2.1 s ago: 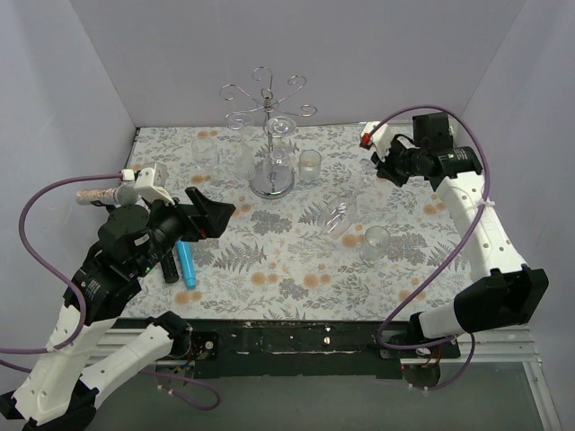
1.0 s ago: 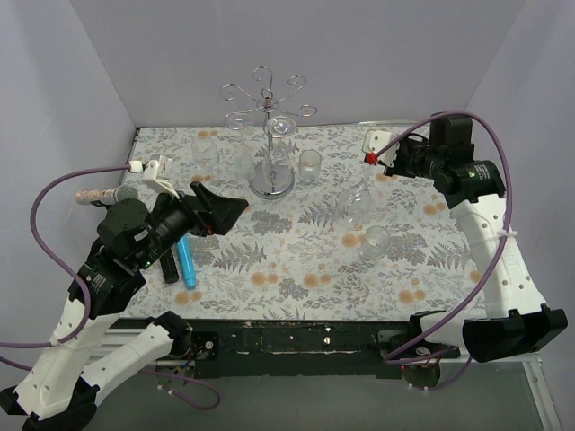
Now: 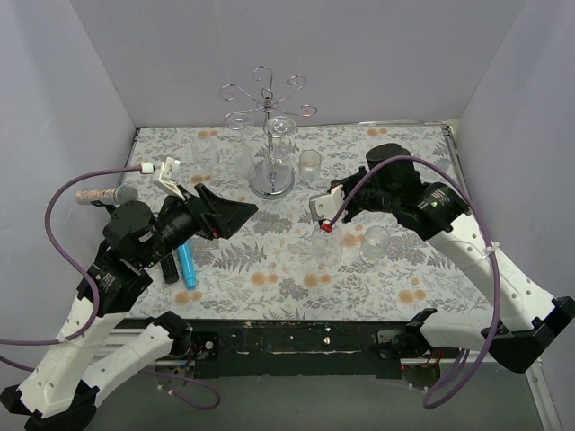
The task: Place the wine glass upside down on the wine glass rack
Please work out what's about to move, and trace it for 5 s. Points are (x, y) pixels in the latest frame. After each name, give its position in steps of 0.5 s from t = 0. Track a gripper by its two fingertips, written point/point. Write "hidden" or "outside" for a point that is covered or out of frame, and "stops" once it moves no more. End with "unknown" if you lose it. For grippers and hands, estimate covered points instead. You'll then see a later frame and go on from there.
clear wine glass: (327, 240) (325, 244) (321, 245) (315, 241) (307, 234) (301, 235) (297, 235) (292, 229) (289, 229) (287, 230) (285, 232)
robot's left gripper: (236, 204)/(257, 205) (240, 205)/(260, 206) (245, 208)/(263, 208) (247, 211)/(263, 209) (241, 211)/(254, 207) (244, 210)/(255, 205) (252, 208)/(260, 202) (266, 217)/(275, 207) (276, 222)/(280, 212) (281, 222)/(282, 217) (282, 221)/(282, 220)
robot's right gripper: (331, 184)/(331, 184) (327, 189)/(327, 189) (323, 193)/(323, 193) (317, 199)/(317, 199) (311, 205)/(311, 205) (304, 210)/(304, 210) (300, 212)/(300, 212) (297, 205)/(297, 205) (294, 209)/(294, 209) stops

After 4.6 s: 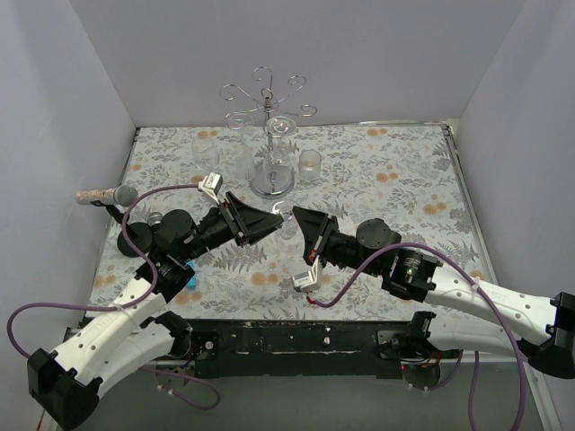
clear wine glass: (287, 230) (284, 233) (282, 236) (277, 237) (271, 239) (266, 238) (261, 237) (256, 232) (254, 226) (251, 207) (224, 167)
robot's left gripper: (281, 222)/(282, 217) (282, 221)/(282, 221) (279, 226)/(280, 225) (273, 227)/(273, 226) (268, 232)/(269, 231) (262, 229)/(263, 229) (257, 230)/(258, 229) (253, 224)/(254, 224) (249, 221)/(250, 220) (248, 196)/(249, 195) (223, 154)/(224, 153)
robot's right gripper: (292, 211)/(292, 211) (293, 212)/(293, 212) (293, 219)/(291, 216) (301, 222)/(296, 212) (310, 223)/(305, 208) (325, 215)/(320, 195) (351, 182)/(358, 151) (364, 180)/(381, 156) (359, 206)/(374, 187) (363, 203)/(378, 184) (368, 206)/(382, 188)

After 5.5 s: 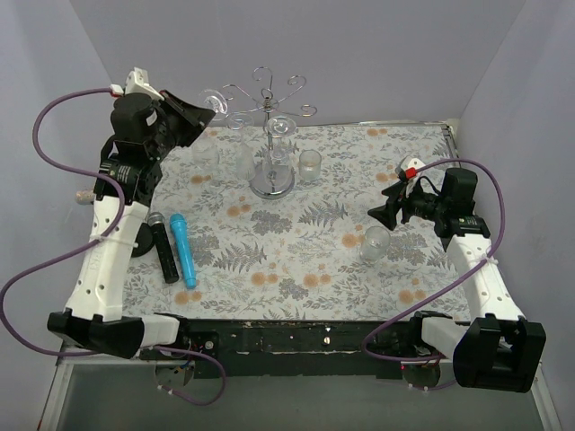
clear wine glass: (208, 128) (202, 114) (204, 108) (210, 109) (216, 112) (225, 115) (234, 113) (233, 107) (229, 105) (219, 111) (218, 112)
robot's left gripper: (210, 112)/(211, 111) (202, 93)/(202, 91) (211, 93)/(211, 92) (215, 98)/(216, 97) (219, 99)/(219, 97) (228, 101)/(229, 100) (236, 99)/(236, 98) (235, 91)/(235, 90) (226, 89)/(227, 87) (219, 94)/(219, 93) (219, 98)/(219, 96)

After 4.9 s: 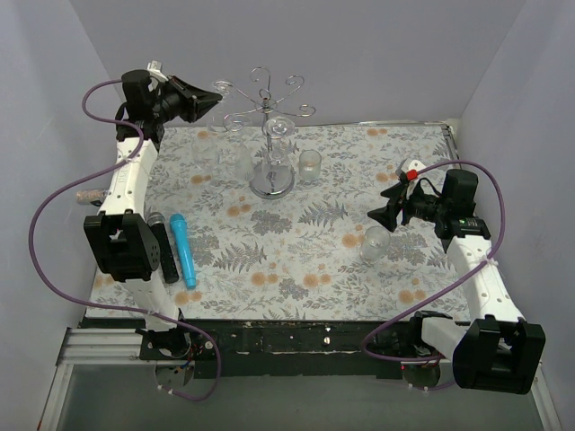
clear wine glass: (217, 112) (219, 112) (221, 113) (223, 114) (228, 121) stops
robot's left gripper: (219, 97)/(219, 96) (219, 98)/(220, 96) (221, 98)/(221, 97) (222, 99)/(222, 97) (221, 101)/(222, 96) (217, 109)/(221, 95) (196, 118)/(209, 98) (180, 150)/(203, 132) (179, 161)/(202, 142) (176, 153)/(201, 137) (179, 152)/(208, 142)

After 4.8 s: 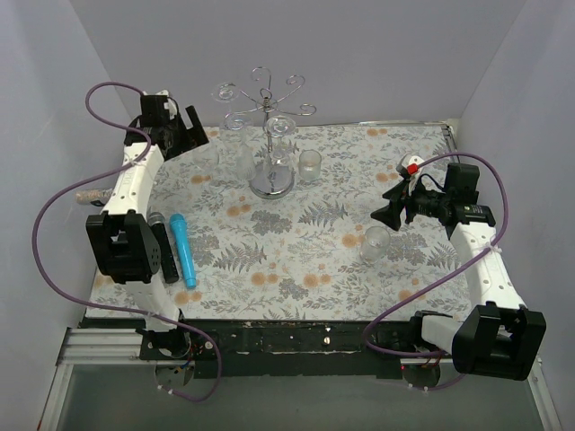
clear wine glass: (207, 158) (207, 158) (207, 158) (207, 159) (208, 160) (211, 171) (217, 187) (231, 204) (254, 217) (266, 220) (274, 219)
robot's left gripper: (178, 153)/(206, 141) (182, 149)/(204, 143) (186, 150)/(199, 148) (190, 150)/(196, 149) (190, 150)/(192, 150) (191, 158)/(193, 158) (195, 174)/(197, 174) (211, 190)/(212, 189) (231, 203)/(233, 203) (246, 204)/(248, 203) (253, 205)/(255, 204)
robot's right gripper: (371, 213)/(382, 196) (371, 214)/(382, 196) (371, 214)/(383, 196) (371, 215)/(383, 197) (371, 215)/(383, 196) (371, 215)/(383, 196) (369, 219)/(378, 201) (337, 245)/(339, 222) (323, 253)/(324, 233) (317, 248)/(322, 232) (310, 238)/(321, 233)

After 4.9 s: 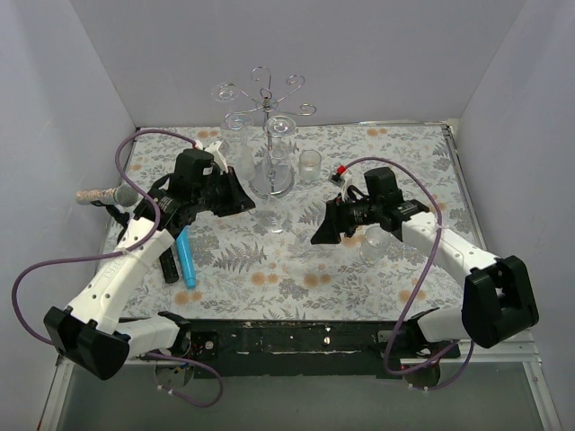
clear wine glass: (273, 219) (278, 217) (279, 217) (281, 219) (288, 218) (304, 220) (326, 221) (349, 208) (364, 198) (362, 195) (353, 198)
robot's left gripper: (253, 205)/(254, 205) (257, 203)/(258, 203) (256, 202)/(258, 201) (253, 203)/(266, 199) (228, 197)/(257, 191) (212, 199)/(243, 192) (204, 200)/(235, 195) (203, 206)/(234, 201) (203, 205)/(235, 200) (212, 201)/(241, 197) (226, 199)/(251, 197)
robot's right gripper: (311, 240)/(320, 232) (308, 237)/(317, 237) (309, 239)/(311, 240) (311, 237)/(311, 237) (321, 231)/(321, 231) (338, 220)/(338, 220) (364, 206)/(364, 206) (391, 182)/(391, 182) (404, 161)/(404, 161) (404, 151)/(404, 151) (380, 152)/(380, 152)

